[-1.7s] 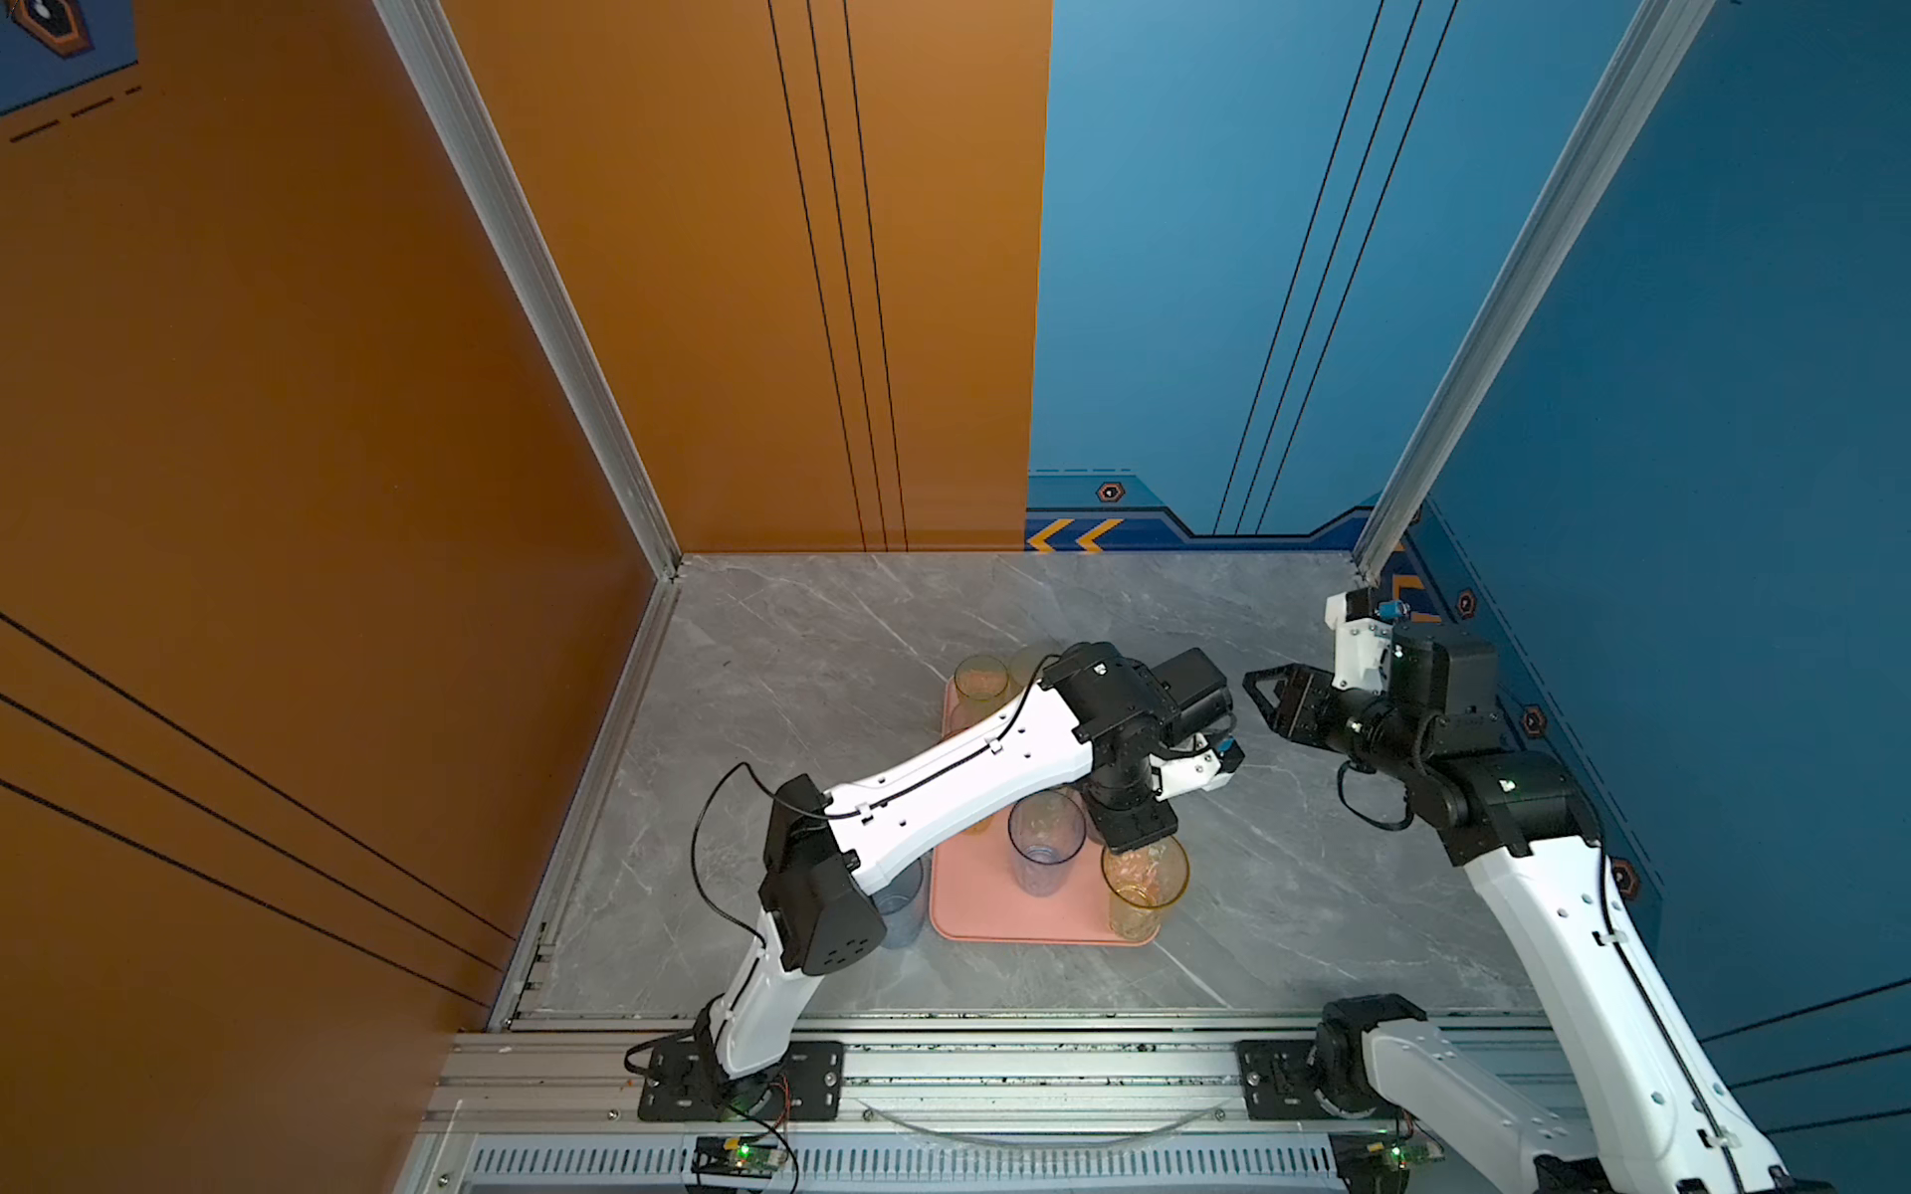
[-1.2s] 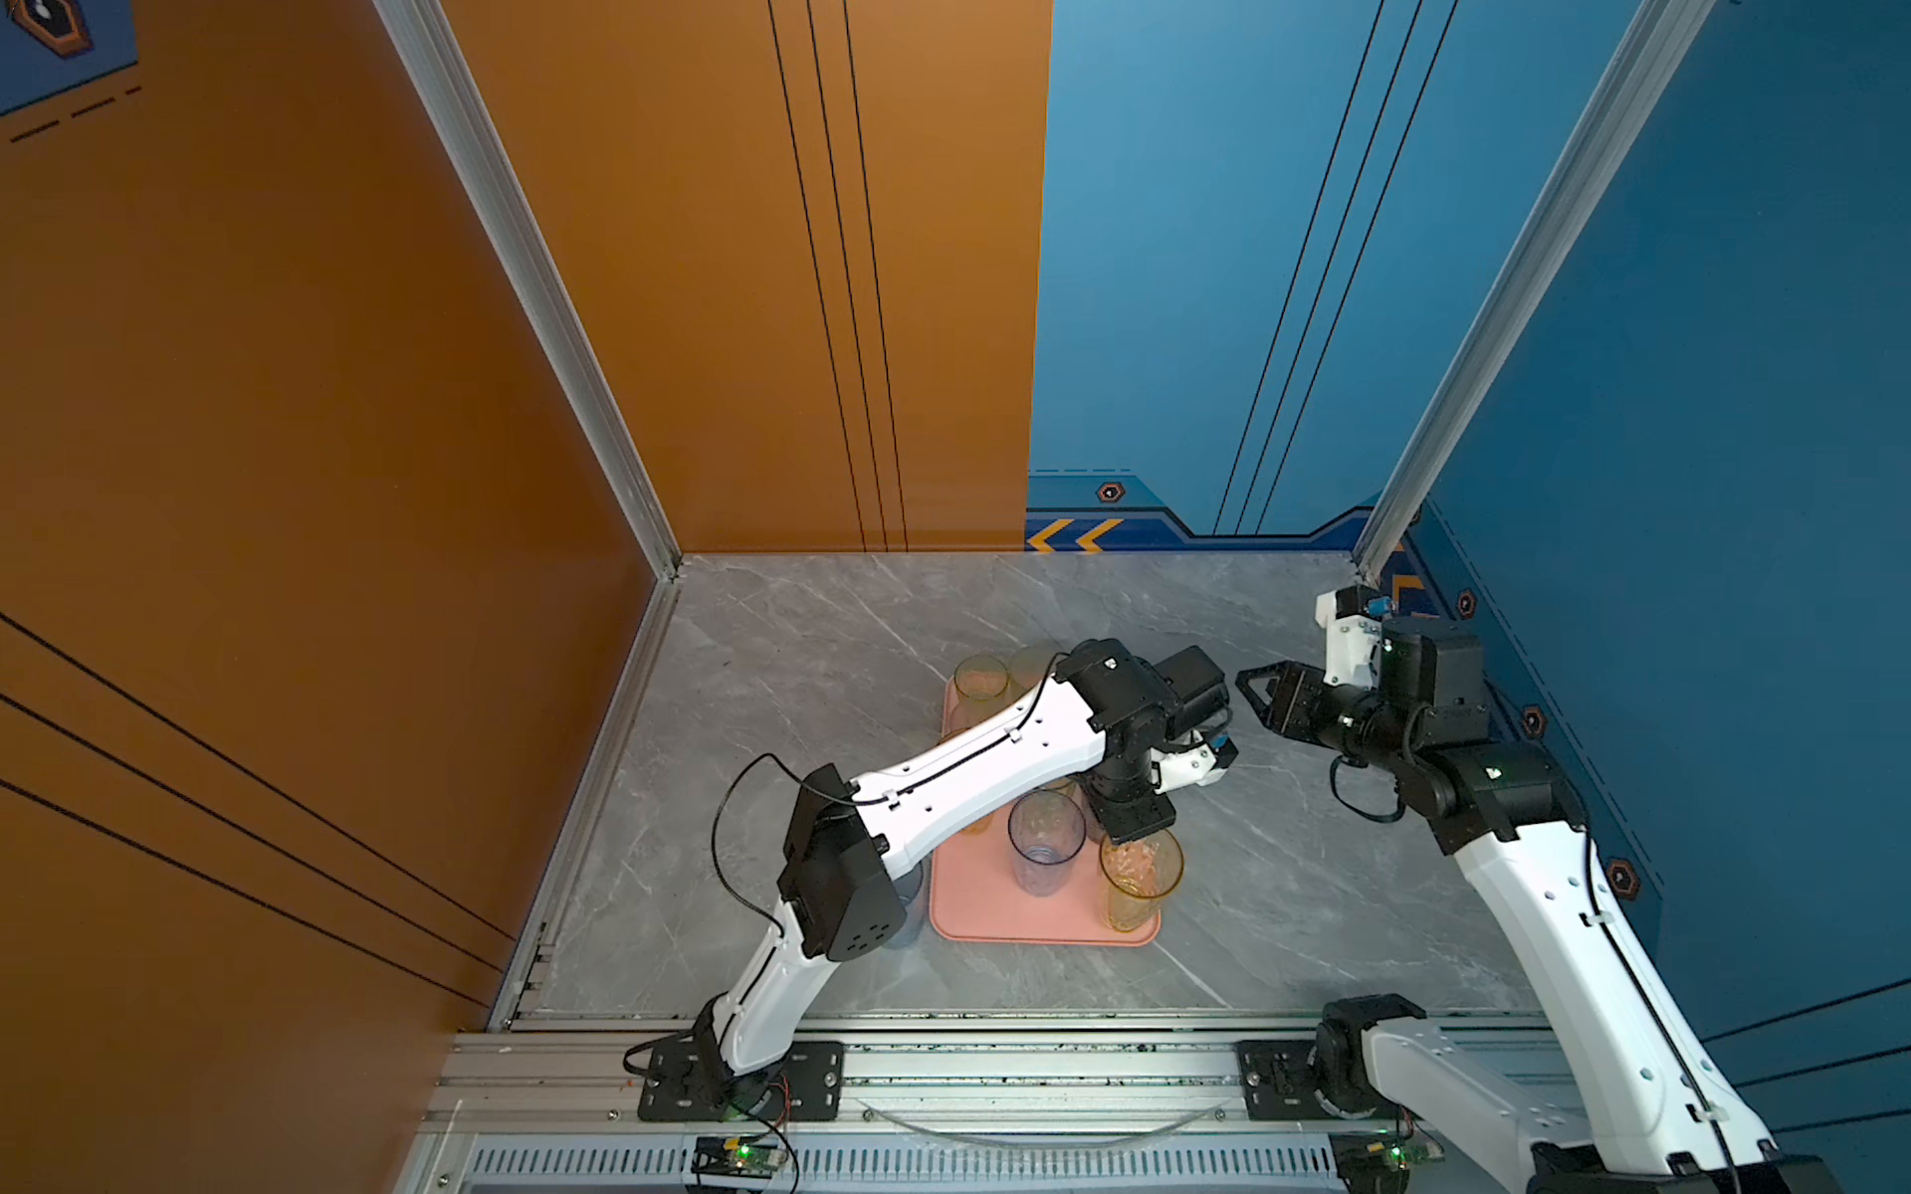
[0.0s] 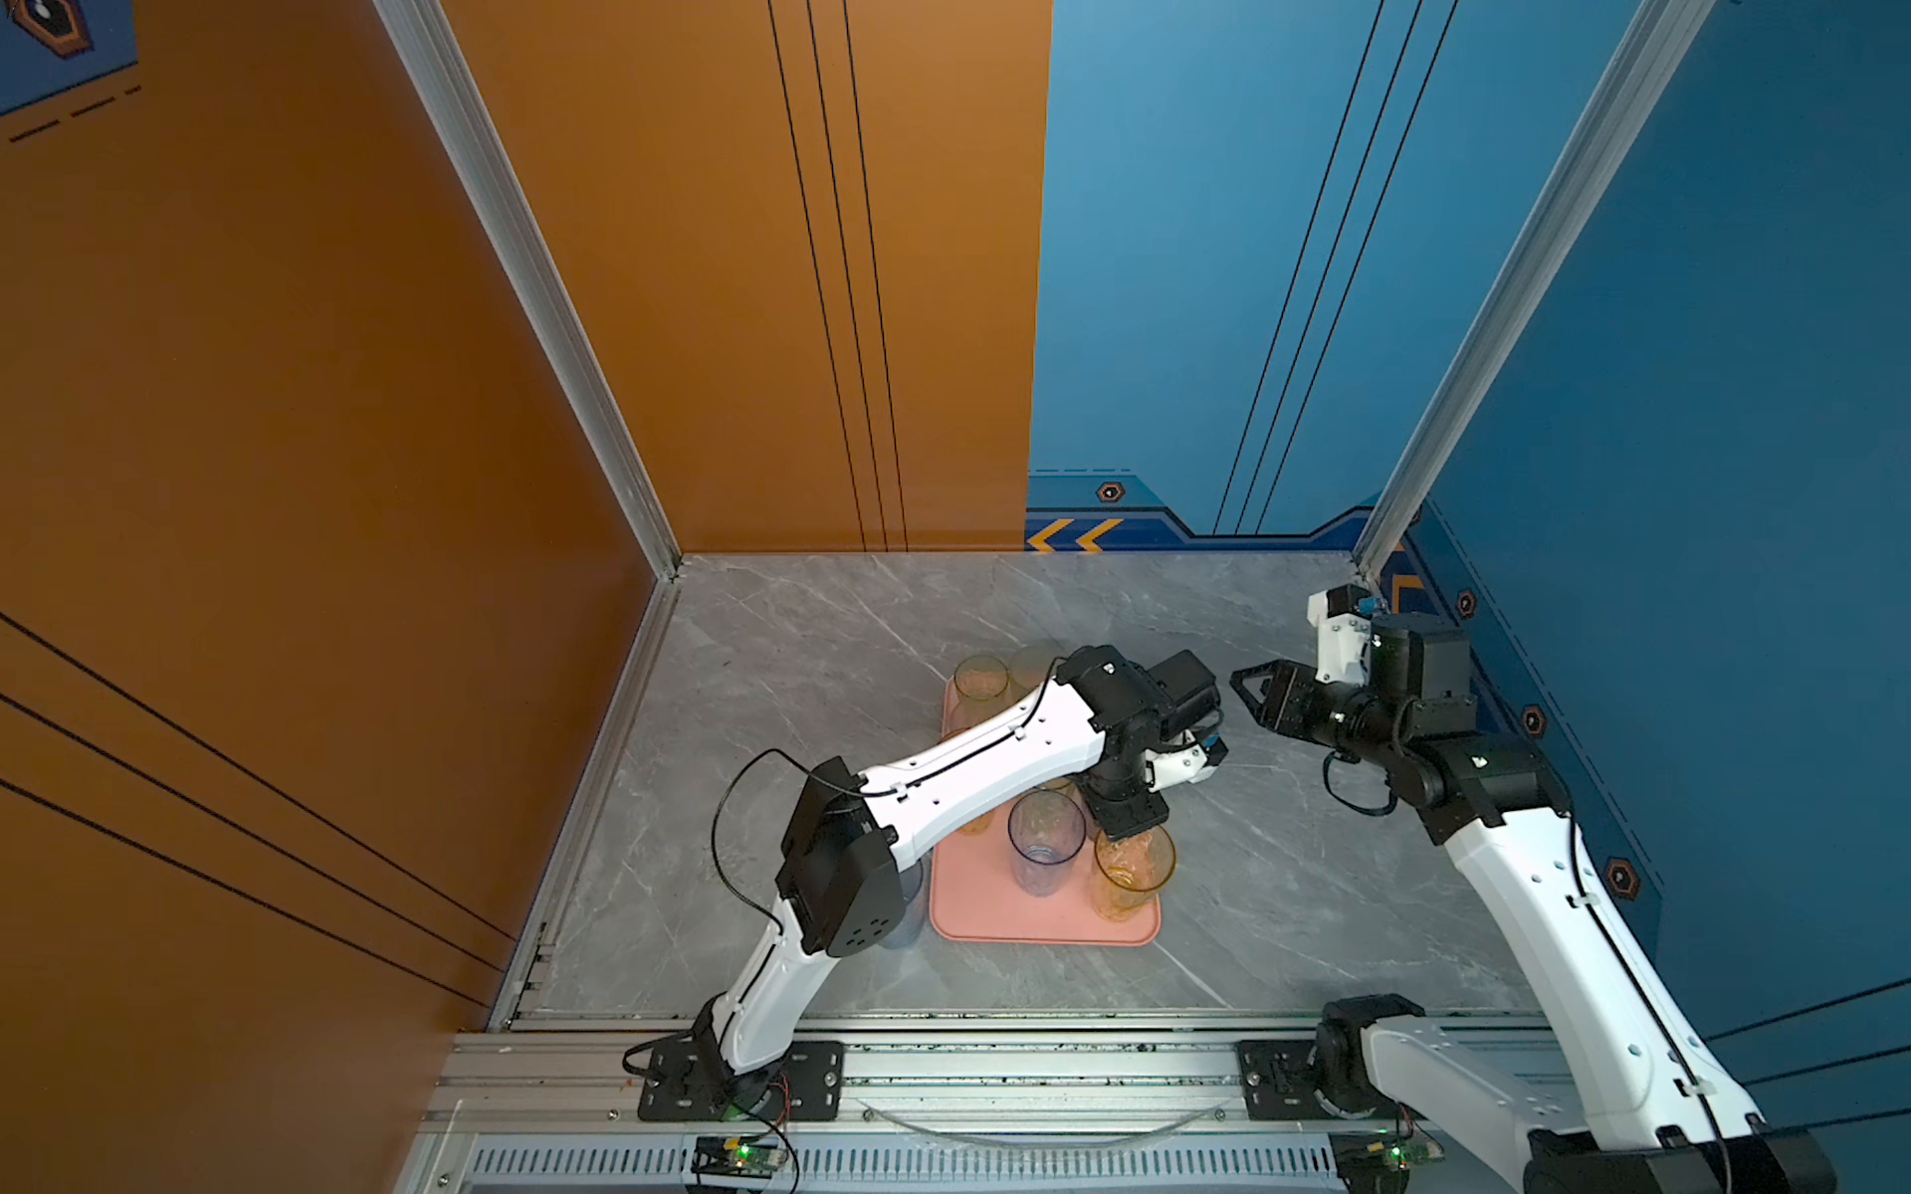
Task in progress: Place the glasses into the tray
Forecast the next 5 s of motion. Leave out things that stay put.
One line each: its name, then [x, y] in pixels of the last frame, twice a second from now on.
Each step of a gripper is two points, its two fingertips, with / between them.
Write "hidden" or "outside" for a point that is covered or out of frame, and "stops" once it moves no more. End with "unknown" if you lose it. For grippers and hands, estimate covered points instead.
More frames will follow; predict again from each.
robot's left gripper: [1119, 821]/[1120, 823] [1117, 819]/[1119, 822] [1117, 817]/[1118, 821] [1116, 818]/[1119, 824] [1115, 817]/[1120, 828] [1114, 808]/[1120, 819] [1109, 799]/[1115, 810] [961, 744]/[970, 750] [841, 832]/[850, 833] [827, 858]/[839, 859] [835, 860]/[851, 860]
robot's right gripper: [1236, 679]/[1261, 687] [1235, 679]/[1260, 687] [1233, 678]/[1258, 686] [1231, 679]/[1256, 687] [1228, 678]/[1253, 686] [1226, 679]/[1251, 686] [1224, 680]/[1249, 687] [1202, 682]/[1226, 687] [1125, 699]/[1146, 700] stops

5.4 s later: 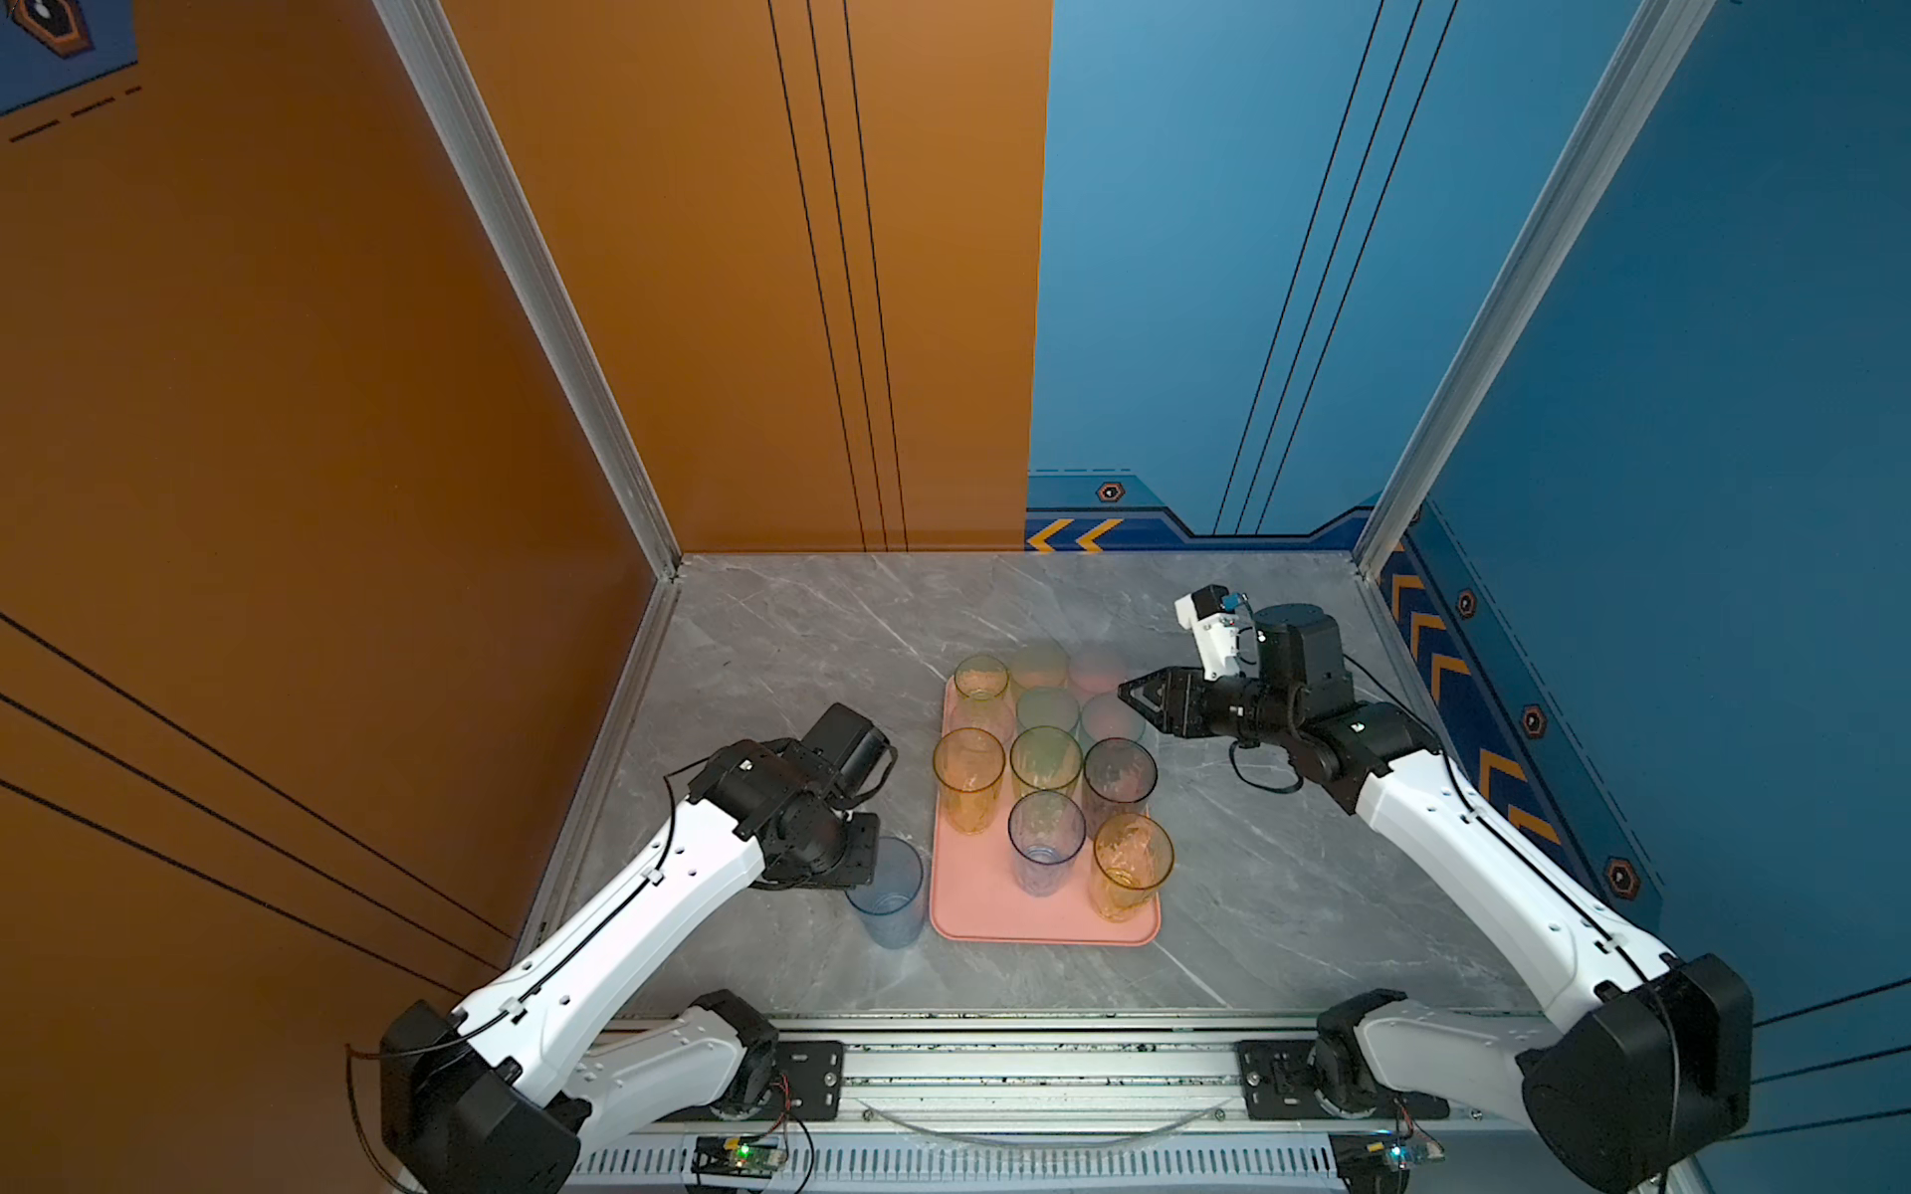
blue glass: [887, 890] [887, 890] [887, 887] [889, 874] [907, 863] [936, 852] [961, 842] stops
robot's left gripper: [838, 869]/[853, 869] [842, 871]/[853, 872] [848, 873]/[852, 873] [850, 862]/[853, 863] [868, 845]/[871, 846] [905, 823]/[908, 824] [929, 814]/[932, 815] [935, 825]/[938, 826] stops

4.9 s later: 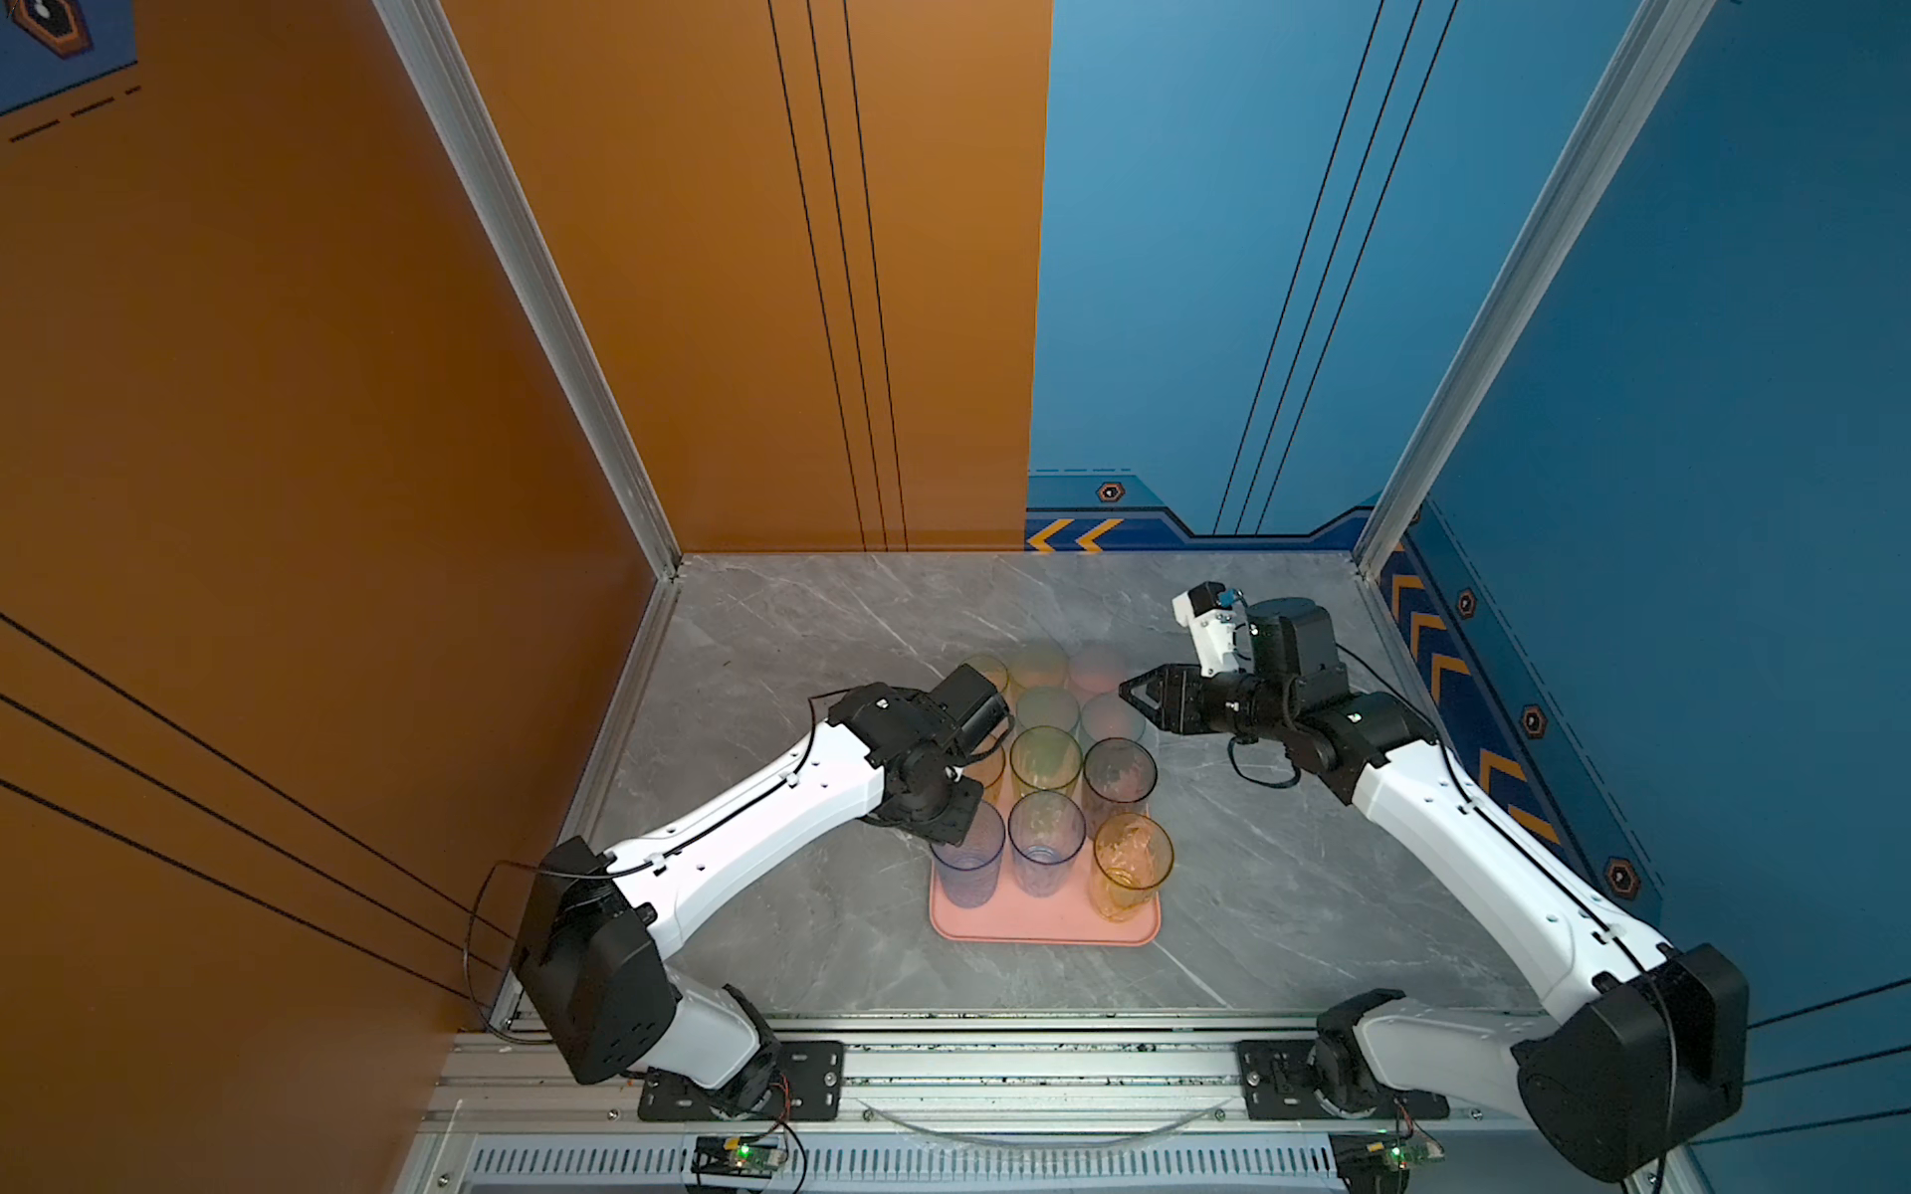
robot's left gripper: [930, 820]/[945, 826] [904, 794]/[920, 799] [780, 710]/[858, 711] [726, 745]/[800, 729] [729, 750]/[802, 739] [767, 728]/[837, 732] stops
robot's right gripper: [1123, 690]/[1146, 690] [1125, 691]/[1148, 691] [1200, 671]/[1232, 678] [1235, 697]/[1269, 708] [1236, 700]/[1273, 712] [1257, 721]/[1301, 731] [1274, 737]/[1323, 748] [1260, 700]/[1311, 709] [1242, 704]/[1316, 714] stops

